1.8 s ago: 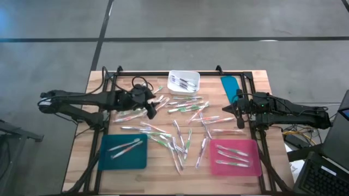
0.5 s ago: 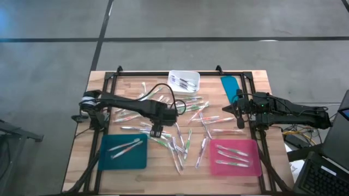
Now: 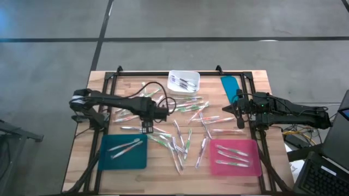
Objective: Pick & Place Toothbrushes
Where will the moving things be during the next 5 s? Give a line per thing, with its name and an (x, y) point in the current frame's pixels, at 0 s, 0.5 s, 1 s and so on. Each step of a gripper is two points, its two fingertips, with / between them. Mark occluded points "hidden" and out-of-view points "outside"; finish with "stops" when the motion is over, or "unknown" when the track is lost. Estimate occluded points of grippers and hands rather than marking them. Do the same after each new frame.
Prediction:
wrapped red toothbrush: (129, 118) (129, 118) (129, 118) (129, 118) (130, 118) (130, 118) hidden hidden hidden hidden (121, 149)
robot's left gripper: (147, 114)/(148, 121) (128, 115)/(130, 121) (123, 117)/(126, 123) (124, 117)/(126, 121) (125, 120)/(126, 121) (130, 119)/(130, 120) (137, 128)/(137, 128) (129, 150)/(129, 151) (119, 154)/(119, 154) (118, 153)/(118, 154) (117, 149)/(119, 153)

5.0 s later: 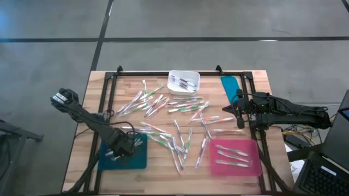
robot's left gripper: (117, 149)/(119, 153) (115, 150)/(117, 155) (133, 140)/(135, 144) (146, 132)/(148, 137) (162, 125)/(162, 130) (164, 121)/(164, 127) (171, 122)/(171, 127) (171, 118)/(171, 122) (170, 118)/(170, 122) (177, 121)/(177, 126) (172, 118)/(172, 123)

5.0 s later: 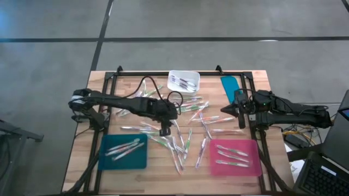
wrapped purple toothbrush: (179, 133) (179, 133) (179, 133) (179, 133) (179, 133) (179, 134) (179, 130) hidden (177, 83) (178, 82) hidden
robot's left gripper: (172, 118)/(172, 123) (168, 114)/(169, 118) (176, 118)/(174, 123) (181, 130)/(178, 134) (181, 131)/(177, 133) (180, 132)/(177, 134) (179, 132)/(178, 132) (179, 110)/(179, 111) (176, 84)/(176, 85) (175, 79)/(175, 80) (184, 77)/(184, 78)

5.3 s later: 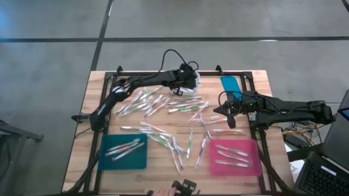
robot's left gripper: (184, 78)/(184, 79) (176, 79)/(176, 79) (178, 78)/(177, 78) (180, 81)/(180, 82) (177, 82)/(176, 84) (178, 78)/(175, 84) (178, 74)/(178, 82) (173, 83)/(174, 90) (166, 93)/(167, 100) stops
robot's right gripper: (213, 111)/(213, 111) (213, 111)/(213, 111) (213, 111)/(213, 111) (213, 111)/(213, 111) (213, 111)/(213, 111) (213, 111)/(213, 111) (213, 111)/(213, 111) (213, 111)/(213, 111) (213, 111)/(213, 111) (211, 112)/(211, 112) (206, 115)/(206, 115)

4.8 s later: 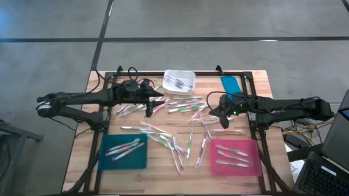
wrapped green toothbrush: (194, 108) (194, 108) (194, 108) (194, 108) (194, 108) (194, 110) (195, 111) (194, 112) (196, 115) (196, 120) (189, 122)
robot's right gripper: (209, 114)/(209, 114) (200, 114)/(200, 114) (188, 115)/(188, 114) (187, 115)/(187, 111) (188, 114)/(188, 109) (188, 114)/(189, 112) (188, 113)/(188, 113) (183, 110)/(183, 110) (185, 112)/(185, 112) (187, 118)/(187, 117) (183, 128)/(183, 128)

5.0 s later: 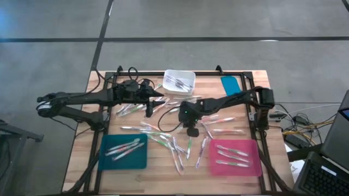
wrapped green toothbrush: (189, 122) (187, 121) (187, 121) (187, 121) (187, 121) (187, 121) (191, 122) (207, 130) (228, 142) (232, 151) (236, 154)
robot's right gripper: (183, 128)/(183, 128) (182, 129)/(182, 128) (181, 134)/(179, 128) (180, 133)/(178, 128) (179, 131)/(179, 131) (179, 130)/(179, 130) (183, 130)/(183, 130) (195, 134)/(195, 134) (213, 140)/(213, 140) (217, 148)/(217, 148) (221, 153)/(221, 153)

